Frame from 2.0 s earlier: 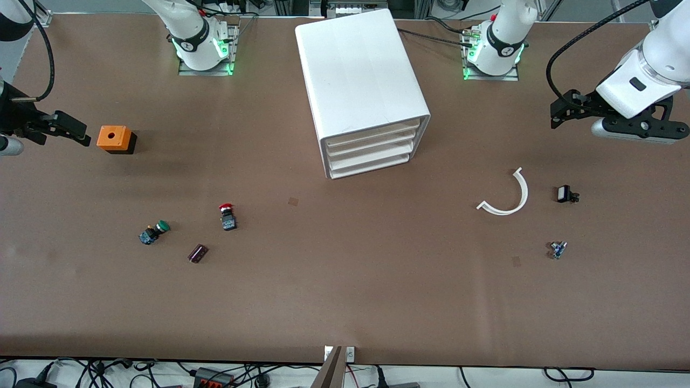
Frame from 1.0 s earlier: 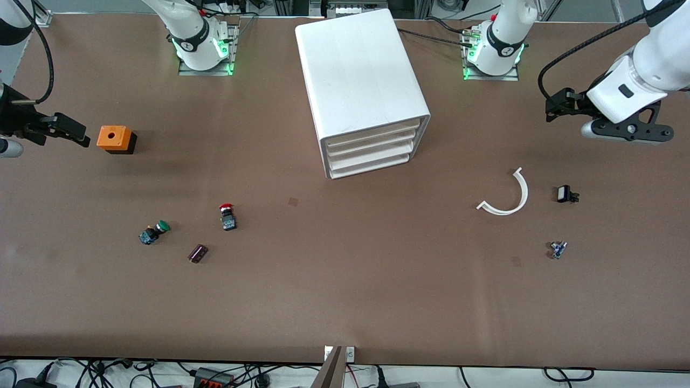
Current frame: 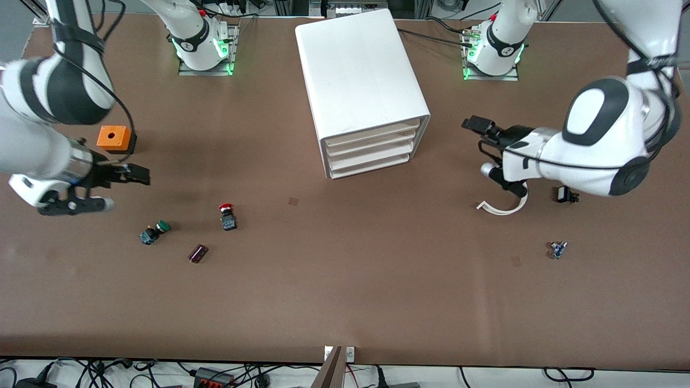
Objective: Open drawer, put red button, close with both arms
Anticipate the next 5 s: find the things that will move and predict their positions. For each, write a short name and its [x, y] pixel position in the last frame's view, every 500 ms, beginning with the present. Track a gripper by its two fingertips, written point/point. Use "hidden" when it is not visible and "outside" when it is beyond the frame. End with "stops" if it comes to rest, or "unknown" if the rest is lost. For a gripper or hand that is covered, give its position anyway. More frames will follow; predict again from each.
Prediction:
white drawer: [372, 141] [372, 141] [372, 141] [372, 141] [372, 143] [375, 159] stops
robot's left gripper: [465, 123]/[487, 139] [417, 144]/[426, 161] [399, 140]/[402, 153] [398, 134]/[399, 142] [397, 140]/[398, 142] [407, 177]/[408, 180] [415, 183]/[417, 195] [445, 186]/[456, 204] [496, 198]/[520, 215] [515, 210]/[543, 223] [512, 210]/[541, 223]
robot's right gripper: [109, 183]/[145, 181] [184, 222]/[215, 215] [208, 226]/[236, 218] [210, 223]/[238, 215] [215, 221]/[237, 214] [218, 227]/[231, 223] [234, 231]/[248, 225] [298, 204]/[312, 196] [348, 196]/[362, 188] [367, 182]/[380, 174] [373, 173]/[386, 165]

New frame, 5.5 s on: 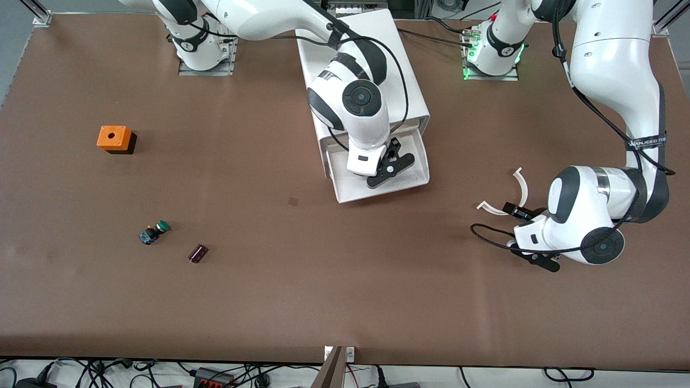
red push button: hidden hidden [379, 168] [379, 168] [379, 168] [379, 166] [376, 158] [373, 138] hidden hidden hidden
white drawer: [376, 164] [376, 164] [376, 164] [376, 164] [376, 164] [376, 163] [375, 158] [372, 146] [369, 139] stops
robot's left gripper: [508, 209]/[537, 222] [507, 209]/[535, 222] [503, 214]/[532, 229] [437, 229]/[467, 238] [398, 230]/[427, 233] [372, 212]/[400, 215] [367, 190]/[396, 188] [363, 165]/[391, 162] [355, 151]/[383, 148] [369, 167]/[399, 165] [430, 199]/[464, 196]
robot's right gripper: [371, 172]/[384, 165] [374, 168]/[400, 158] [335, 201]/[371, 193] [212, 229]/[252, 225] [149, 211]/[190, 208] [72, 199]/[114, 203] [14, 176]/[61, 177] [20, 170]/[66, 171] [36, 149]/[79, 151] stops

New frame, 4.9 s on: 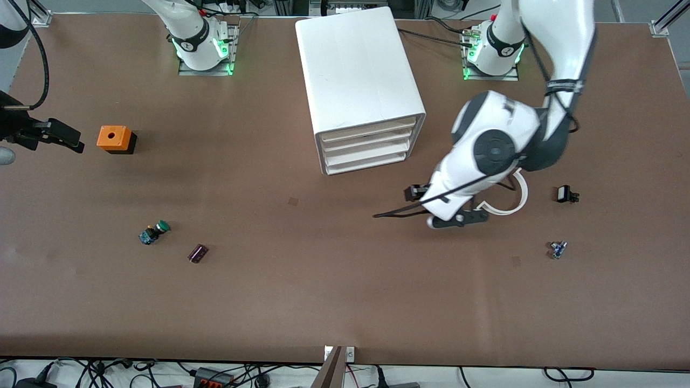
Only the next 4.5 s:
robot's left gripper: [411, 197]/[444, 192] [487, 174]/[524, 177] [552, 159]/[592, 167] [574, 160]/[617, 166] [581, 132]/[624, 139] stops
robot's right gripper: [37, 147]/[80, 149] [38, 147]/[81, 149] [39, 146]/[82, 148] [40, 146]/[83, 148] [41, 146]/[84, 148] [45, 141]/[87, 143] [46, 139]/[88, 141] stops

